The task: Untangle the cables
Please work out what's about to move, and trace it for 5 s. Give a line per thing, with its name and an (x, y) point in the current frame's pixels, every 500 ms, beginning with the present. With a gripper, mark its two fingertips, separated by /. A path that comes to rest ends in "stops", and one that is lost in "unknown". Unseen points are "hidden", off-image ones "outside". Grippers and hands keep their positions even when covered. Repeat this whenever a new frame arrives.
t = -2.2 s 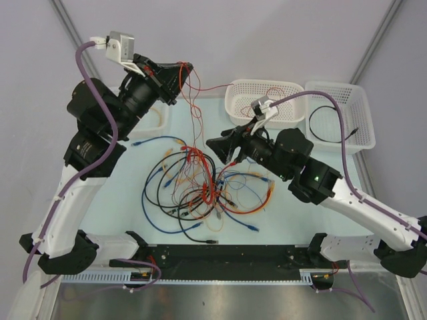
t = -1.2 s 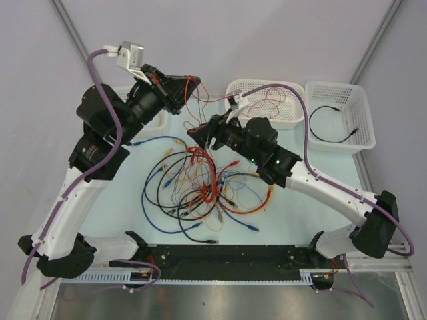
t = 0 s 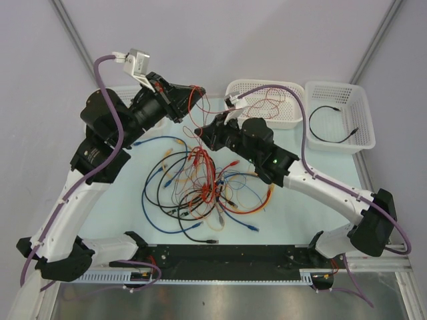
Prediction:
thin red wire: (204, 143) (233, 134) (251, 137) (247, 149) (246, 154) (245, 155) (246, 152) (247, 151) (248, 149) (251, 143) (257, 141)
thin red wire: (197, 179) (228, 172) (250, 174) (250, 183) (249, 189) stops
thick red network cable: (206, 172) (235, 151) (248, 145) (241, 157) (244, 164) (239, 166) (237, 164) (239, 165) (238, 164) (222, 173) (220, 173)
thin orange wire: (204, 189) (223, 184) (237, 183) (239, 188) (240, 192) stops
thin blue wire: (243, 187) (248, 173) (252, 164) (253, 163) (254, 162) stops
grey network cable: (211, 189) (241, 163) (253, 151) (246, 162) (248, 168) (243, 170) (242, 169) (244, 169) (247, 170) (235, 177) (234, 178)
robot's left gripper: (204, 89)/(204, 89) (165, 109)/(188, 109) (191, 144)/(208, 145) (203, 143)/(218, 145) (210, 142)/(225, 144) (223, 146)/(233, 153) (193, 142)/(207, 146) (208, 153)/(222, 157) (223, 159)/(223, 159) (202, 170)/(202, 170) (200, 176)/(200, 176)
robot's right gripper: (196, 130)/(197, 129) (235, 88)/(235, 88) (244, 93)/(244, 93) (238, 105)/(238, 105) (235, 109)/(235, 109) (235, 108)/(235, 108) (246, 105)/(246, 105) (244, 107)/(244, 107) (241, 110)/(241, 110) (255, 106)/(255, 106) (266, 97)/(266, 97)

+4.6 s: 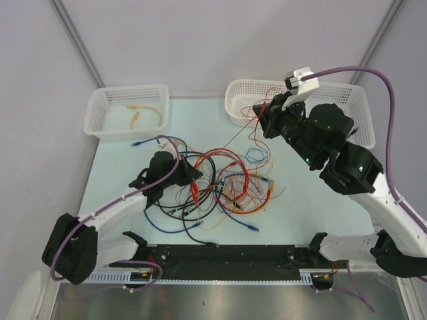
thin red wire: (252, 142) (257, 141) (283, 131) (276, 145) (268, 155) (264, 157) (255, 163) (235, 170) (225, 171) (224, 170) (230, 166)
thin red wire: (249, 187) (249, 188) (253, 190) (253, 196) (251, 199) (250, 199) (248, 199) (244, 198) stops
thick red network cable: (220, 174) (220, 173) (243, 176) (254, 181) (258, 182) (257, 181) (253, 181) (233, 180) (219, 183) (219, 186) (225, 184)
thin orange wire: (240, 192) (241, 193) (246, 196) (247, 198) (247, 199) (246, 199) (245, 199) (241, 199) stops
grey network cable: (234, 178) (234, 178) (258, 179) (266, 179) (268, 178) (267, 178) (265, 177) (245, 179) (227, 182) stops
robot's left gripper: (201, 173)/(201, 173) (199, 176)/(200, 176) (179, 168)/(196, 163) (196, 132)/(211, 138) (230, 128)/(242, 144) (256, 132)/(264, 147) (258, 138)/(258, 138) (215, 129)/(215, 129) (215, 128)/(215, 128) (214, 129)/(214, 129) (203, 126)/(220, 132)
robot's right gripper: (256, 105)/(256, 105) (266, 97)/(266, 97) (284, 80)/(284, 80) (258, 98)/(258, 98) (244, 105)/(244, 105) (241, 108)/(241, 108) (239, 114)/(248, 110) (244, 119)/(257, 114) (210, 160)/(221, 150) (198, 162)/(205, 155) (215, 148)/(215, 148)

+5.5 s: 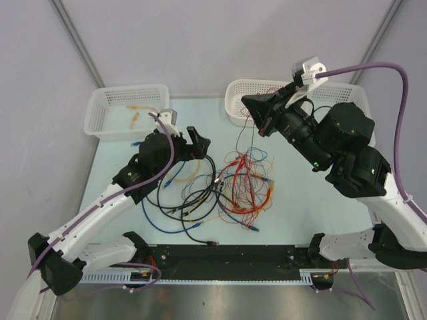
thin red wire: (248, 153) (244, 152) (241, 151) (240, 151) (240, 152) (242, 150) (246, 139) (251, 126) (256, 113) (262, 101) (285, 81)
thick red network cable: (244, 183) (238, 181) (233, 180) (232, 180) (232, 180) (234, 172) (219, 167) (199, 167) stops
grey network cable: (239, 181) (236, 181) (235, 181) (235, 180) (234, 180) (231, 177) (216, 173) (199, 171) stops
robot's left gripper: (187, 140)/(208, 140) (204, 149)/(220, 156) (220, 163)/(236, 176) (227, 164)/(241, 176) (229, 159)/(242, 168) (237, 173)/(237, 173) (194, 167)/(194, 167) (185, 173)/(186, 173) (167, 181)/(187, 175) (167, 171)/(186, 164) (168, 172)/(186, 166)
robot's right gripper: (243, 96)/(243, 96) (234, 93)/(234, 93) (234, 94)/(234, 94) (234, 96)/(234, 96) (234, 97)/(234, 97) (234, 98)/(234, 98) (264, 84)/(264, 84) (267, 84)/(267, 84) (316, 58)/(316, 58) (280, 55)/(280, 55) (285, 14)/(285, 14)

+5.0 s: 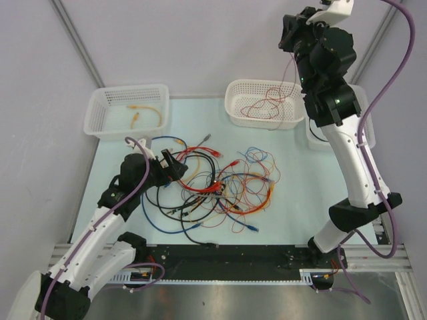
thin red wire: (286, 81) (270, 69) (267, 99) (270, 107) stops
thin red wire: (248, 186) (248, 186) (248, 186) (248, 186) (248, 186) (248, 186) (248, 186) (247, 185) (242, 173) (233, 164) (226, 170)
robot's left gripper: (168, 172)/(186, 166) (173, 176)/(190, 171) (174, 180)/(191, 174) (174, 182)/(192, 176) (173, 176)/(190, 170) (173, 174)/(190, 168) (174, 177)/(191, 170) (175, 181)/(192, 174) (172, 173)/(189, 168) (178, 154)/(191, 151) (206, 150)/(214, 161)
robot's right gripper: (286, 16)/(286, 16) (282, 9)/(282, 9) (280, 29)/(280, 29) (260, 79)/(278, 85) (235, 75)/(259, 80) (229, 169)/(236, 167) (246, 170)/(260, 171) (247, 171)/(256, 171) (236, 150)/(236, 150) (231, 134)/(231, 134) (223, 141)/(223, 141)

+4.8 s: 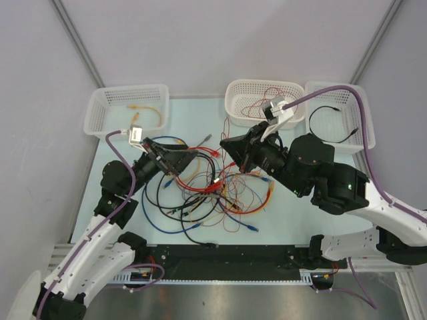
thin red wire: (228, 167) (223, 174) (218, 182) (208, 176) (202, 168) (202, 165) (209, 157) (234, 130) (260, 104) (271, 88) (270, 74)
thin orange wire: (231, 201) (232, 203) (233, 205) (243, 213) (246, 215) stops
grey network cable: (197, 172) (197, 172) (197, 172) (194, 171) (189, 175) stops
robot's left gripper: (188, 146)/(198, 150) (226, 163)/(233, 172) (220, 155)/(220, 155) (204, 149)/(204, 149) (205, 128)/(205, 128) (207, 129)/(207, 129) (198, 131)/(198, 131) (172, 139)/(193, 138) (168, 159)/(190, 156) (166, 166)/(188, 163) (168, 172)/(189, 169)
robot's right gripper: (222, 140)/(222, 140) (225, 143)/(225, 143) (231, 147)/(237, 144) (228, 158)/(242, 152) (212, 170)/(227, 161) (202, 153)/(211, 149) (222, 137)/(222, 137) (268, 79)/(268, 79) (268, 58)/(268, 58) (291, 36)/(291, 36) (293, 17)/(293, 17)

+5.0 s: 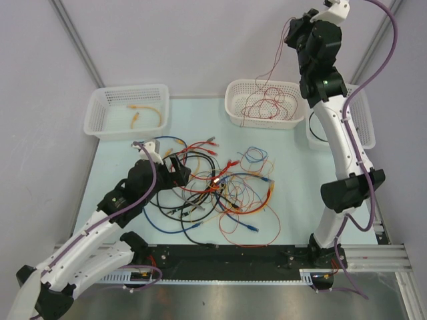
thin red wire: (270, 75) (274, 62) (275, 83) (263, 105) stops
thin orange wire: (246, 215) (246, 215) (246, 215) (246, 215) (246, 215) (246, 215) (246, 215) (236, 189) (214, 161) stops
robot's left gripper: (168, 172)/(189, 169) (170, 173)/(191, 170) (175, 177)/(196, 175) (178, 179)/(198, 176) (181, 174)/(201, 172) (225, 187)/(243, 191) (246, 189)/(252, 190) (233, 151)/(233, 151) (209, 97)/(209, 97) (220, 105)/(220, 105) (223, 106)/(223, 106)
robot's right gripper: (294, 21)/(294, 21) (302, 6)/(302, 6) (296, 33)/(296, 33) (268, 76)/(281, 82) (254, 70)/(272, 76) (245, 153)/(263, 154) (264, 150)/(283, 151) (272, 150)/(291, 152) (251, 154)/(266, 151) (207, 173)/(222, 164) (198, 160)/(212, 153)

